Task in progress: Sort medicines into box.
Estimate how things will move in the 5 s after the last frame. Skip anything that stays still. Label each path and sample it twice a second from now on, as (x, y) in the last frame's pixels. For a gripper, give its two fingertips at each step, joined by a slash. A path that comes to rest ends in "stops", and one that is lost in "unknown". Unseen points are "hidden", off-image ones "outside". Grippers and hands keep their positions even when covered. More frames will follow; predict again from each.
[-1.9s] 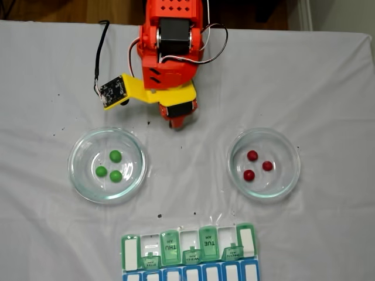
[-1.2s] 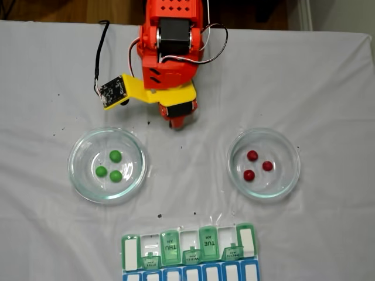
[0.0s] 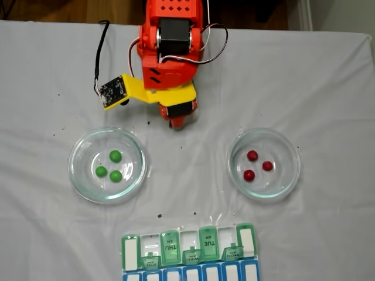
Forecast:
gripper: (168, 121)/(168, 121) (168, 121)/(168, 121) (168, 121)/(168, 121) (170, 122)/(170, 122) (192, 131)/(192, 131) (246, 134)/(246, 134) (265, 149)/(266, 149) (257, 152)/(261, 158) (249, 145)/(265, 172) (253, 144)/(269, 178) (249, 145)/(262, 173)

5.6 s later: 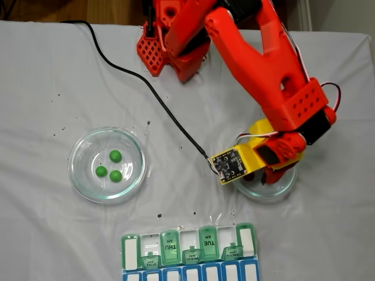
red round pill: (249, 175) (249, 175) (249, 175) (249, 175) hidden hidden hidden hidden (252, 158) hidden hidden
red round pill: hidden hidden hidden hidden hidden (248, 147) (251, 147) (254, 148) (258, 149) (261, 149) (263, 150)
gripper: (245, 144)/(255, 169) (247, 140)/(258, 164) (248, 134)/(258, 158) (248, 133)/(254, 150) (250, 130)/(256, 151) (252, 126)/(261, 143) (250, 125)/(259, 139) (248, 125)/(250, 130) (259, 138)/(263, 143) (240, 186)/(244, 192) (220, 224)/(223, 231)

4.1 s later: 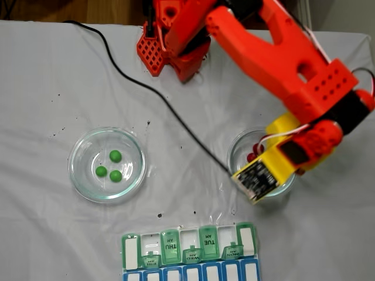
red round pill: (258, 149) (261, 150) (264, 151) (267, 152) hidden hidden hidden hidden hidden hidden hidden
gripper: (261, 146)/(265, 151) (231, 196)/(234, 202) (222, 228)/(225, 235) (220, 230)/(223, 237) (226, 224)/(233, 238) (254, 180)/(254, 180) (249, 148)/(260, 152) (253, 146)/(269, 156) (249, 152)/(263, 162) (239, 155)/(253, 165) (243, 155)/(257, 165)

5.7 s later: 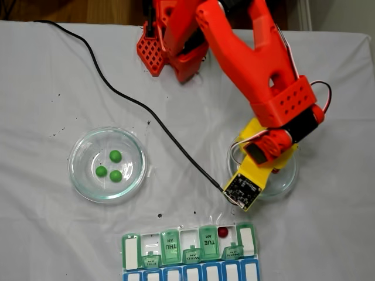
gripper: (241, 152)/(254, 162) (242, 151)/(247, 154) (255, 182)/(261, 188) (191, 217)/(193, 224) (182, 220)/(184, 227) (183, 232)/(184, 240) (188, 238)/(190, 245) (189, 243)/(194, 256) (201, 235)/(202, 237) (254, 170)/(254, 170) (248, 147)/(252, 160)

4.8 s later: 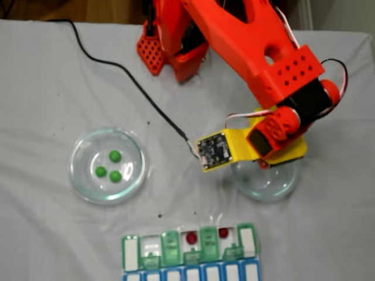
gripper: (250, 151)/(252, 156) (254, 150)/(260, 165) (260, 145)/(268, 159) (254, 139)/(261, 150) (252, 131)/(259, 142) (249, 127)/(254, 133) (251, 142)/(254, 147) (252, 169)/(257, 175) (212, 218)/(216, 226) (159, 237)/(162, 245) (148, 250)/(151, 258)

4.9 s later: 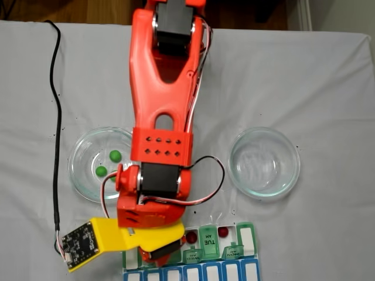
gripper: (148, 250)/(151, 258) (146, 254)/(149, 261) (145, 251)/(151, 264) (134, 236)/(134, 237) (123, 182)/(123, 182) (103, 146)/(104, 146) (103, 151)/(121, 156) (108, 159)/(127, 164) (109, 161)/(128, 165) (109, 162)/(127, 166) (113, 161)/(128, 164)

